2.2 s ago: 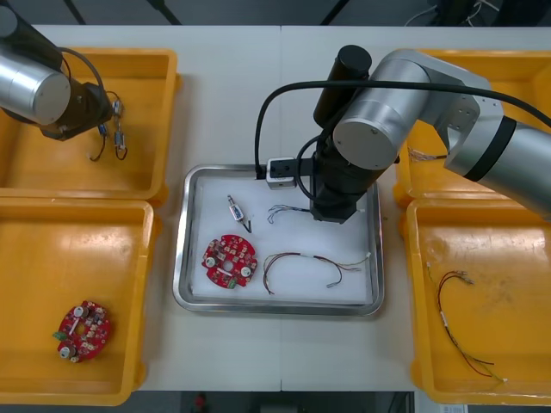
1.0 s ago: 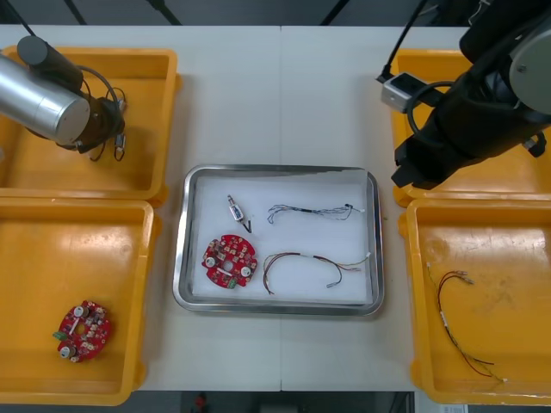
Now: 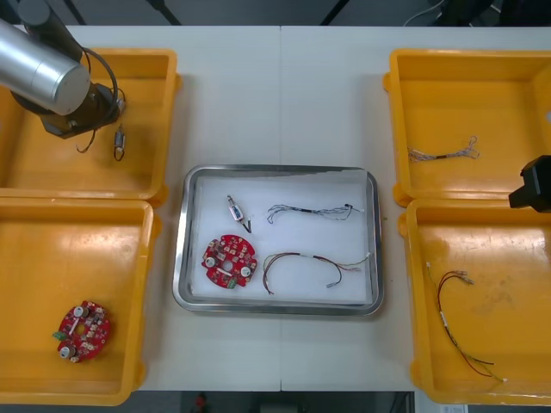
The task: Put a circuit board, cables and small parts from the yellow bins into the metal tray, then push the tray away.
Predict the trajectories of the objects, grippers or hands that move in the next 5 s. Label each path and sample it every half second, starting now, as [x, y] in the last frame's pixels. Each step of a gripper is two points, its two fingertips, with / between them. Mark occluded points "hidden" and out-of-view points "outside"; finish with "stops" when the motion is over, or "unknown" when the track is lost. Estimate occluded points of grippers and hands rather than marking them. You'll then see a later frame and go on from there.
small blue solenoid with wire: [93, 124] [102, 122] [111, 119] [155, 139] [207, 164] [241, 194] [253, 209] stops
robot's left gripper: [103, 123]/[95, 126] [105, 120]/[96, 123] [127, 119]/[117, 121] [169, 124]/[160, 130] [221, 148]/[213, 154] [247, 185]/[239, 190] [257, 200]/[249, 205] [260, 205]/[252, 210] [266, 200]/[246, 213] [267, 199]/[243, 214] [205, 171]/[178, 188]
robot's right gripper: [511, 203]/[545, 204] [523, 204]/outside stops

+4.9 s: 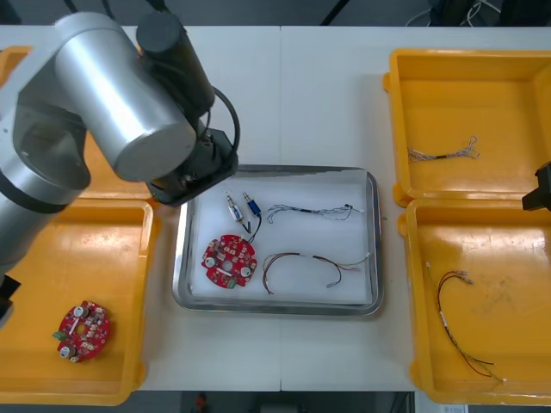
robot's left gripper: [222, 176]/[195, 193] [137, 159]/[104, 169] [67, 170]/[31, 180] [32, 202]/outside [34, 222]/outside [33, 223]/outside stops
robot's right gripper: [523, 206]/outside [523, 206]/outside [513, 224]/[546, 227] [457, 233]/[486, 227] [403, 255]/[423, 235] [341, 275]/[350, 244] [302, 292]/[306, 260] [286, 312]/[288, 281] [279, 318]/[281, 287] [283, 329]/[285, 299] [279, 313]/[279, 304]

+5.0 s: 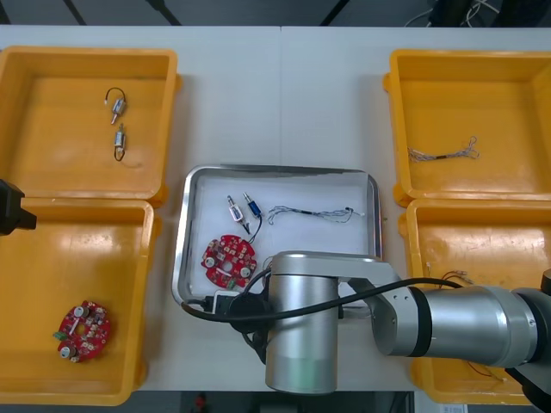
small blue solenoid with wire: [255, 212] [256, 194] [256, 173] [255, 143] [258, 112] [259, 90] [257, 74] [257, 69] [258, 65] stops
metal tray: [278, 242] [281, 222] [281, 198] [278, 165] [279, 134] [279, 111] [278, 96] [278, 89] [278, 85] stops
robot's right gripper: [279, 313]/[279, 304] [280, 301]/[281, 291] [282, 264]/[282, 256] [280, 229]/[281, 222] [276, 196]/[277, 189] [277, 168]/[277, 161] [274, 149]/[274, 142] [273, 137]/[273, 130] [273, 145]/[275, 119] [284, 144]/[288, 117] [323, 148]/[331, 120]

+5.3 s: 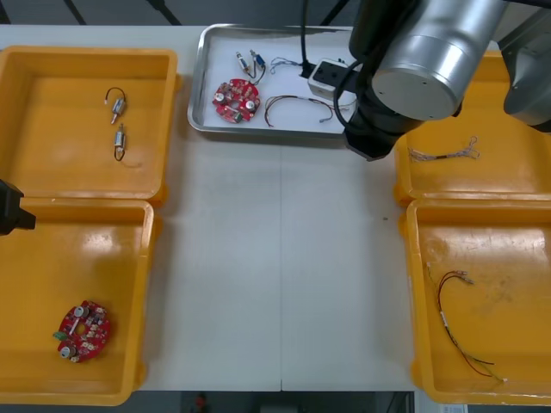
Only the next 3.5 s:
robot's right gripper: [358, 146]/[374, 120] [420, 159]/[444, 140] [490, 165]/[520, 153] outside outside [528, 223]/outside [527, 231]/outside [527, 231]/outside

